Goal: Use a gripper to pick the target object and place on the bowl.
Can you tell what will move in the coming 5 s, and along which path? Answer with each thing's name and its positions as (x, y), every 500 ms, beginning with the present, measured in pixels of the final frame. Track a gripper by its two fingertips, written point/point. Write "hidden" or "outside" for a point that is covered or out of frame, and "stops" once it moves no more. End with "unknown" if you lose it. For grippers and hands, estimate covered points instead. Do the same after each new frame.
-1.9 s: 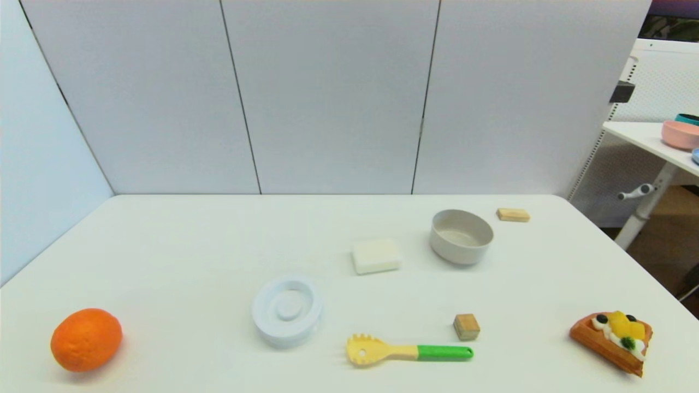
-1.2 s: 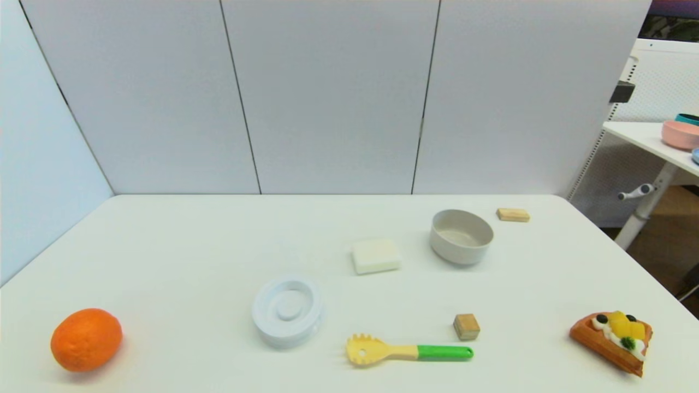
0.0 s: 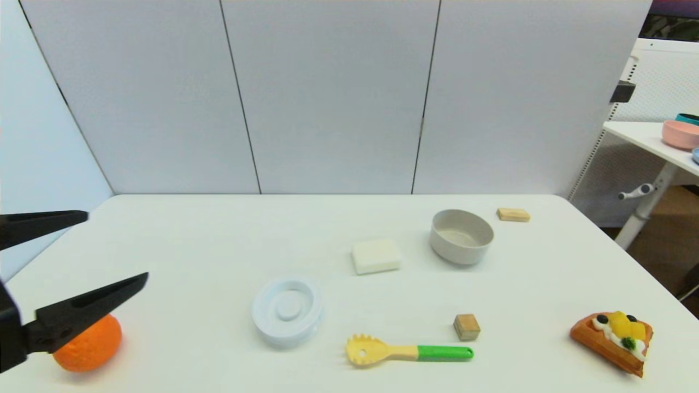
robot's left gripper: (98, 226)/(150, 290) (224, 267)/(234, 344) (288, 283)/(282, 346) (294, 280)/(291, 333) (296, 277)/(294, 328) (281, 265)/(277, 323) (253, 304)/(238, 378) (269, 304)/(258, 375) (279, 319)/(267, 391) (281, 324)/outside (284, 325)/outside

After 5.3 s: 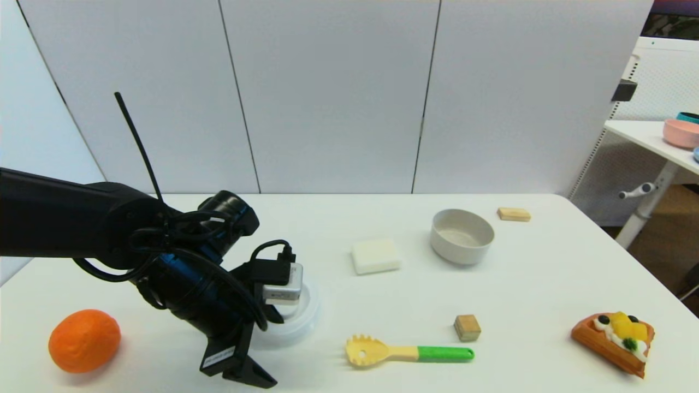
white round plastic lid: (284, 310) (280, 320) (284, 298) (309, 263) (375, 206) (429, 168) (461, 169) (483, 176) (474, 200) (473, 205) (473, 208)
robot's left gripper: (283, 333)/(274, 387) (281, 351)/(280, 356) (283, 340)/(282, 345) (295, 291)/(295, 296) (356, 210)/(356, 214) (445, 183)/(447, 187) (496, 156)/(499, 159) (491, 201)/(494, 204) (483, 222)/(485, 225) stops

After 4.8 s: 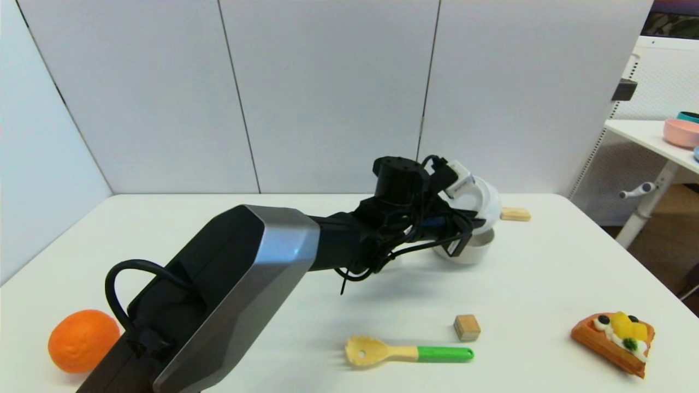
white round plastic lid: (474, 205) (472, 213) (470, 221) (469, 228) stops
robot's left gripper: (482, 225)/(485, 228) (479, 221)/(488, 231) (468, 208)/(493, 235) (415, 143)/(450, 179) (219, 189)/(258, 241) (22, 313)/(87, 372) outside outside outside stops

